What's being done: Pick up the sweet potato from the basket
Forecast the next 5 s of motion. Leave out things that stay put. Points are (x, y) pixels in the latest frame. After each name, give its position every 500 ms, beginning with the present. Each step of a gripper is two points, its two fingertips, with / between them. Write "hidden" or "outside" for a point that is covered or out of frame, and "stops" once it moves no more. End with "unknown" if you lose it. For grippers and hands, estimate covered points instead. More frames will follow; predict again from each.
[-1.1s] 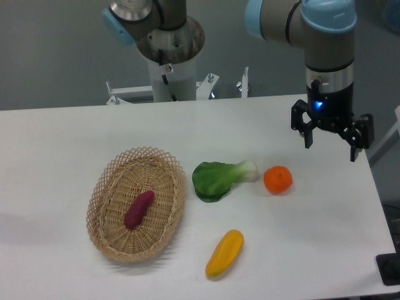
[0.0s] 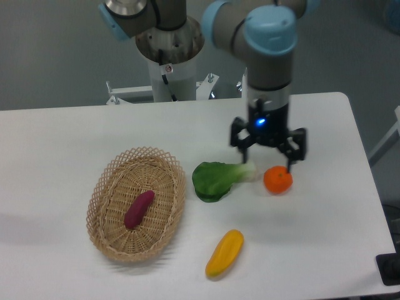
purple sweet potato: (139, 209) (139, 209) (139, 209) (139, 209) (141, 214) (144, 220) (146, 226) (190, 234) (262, 217) (315, 188) (334, 178)
gripper: (294, 167)/(253, 158) (213, 192)/(177, 182) (169, 209)/(138, 195) (154, 217)/(126, 201) (153, 214)/(126, 198) (147, 212)/(141, 208) (148, 220)/(143, 217) (196, 236)/(188, 233) (270, 214)/(261, 212) (330, 184)/(321, 181) (343, 177)/(334, 175)

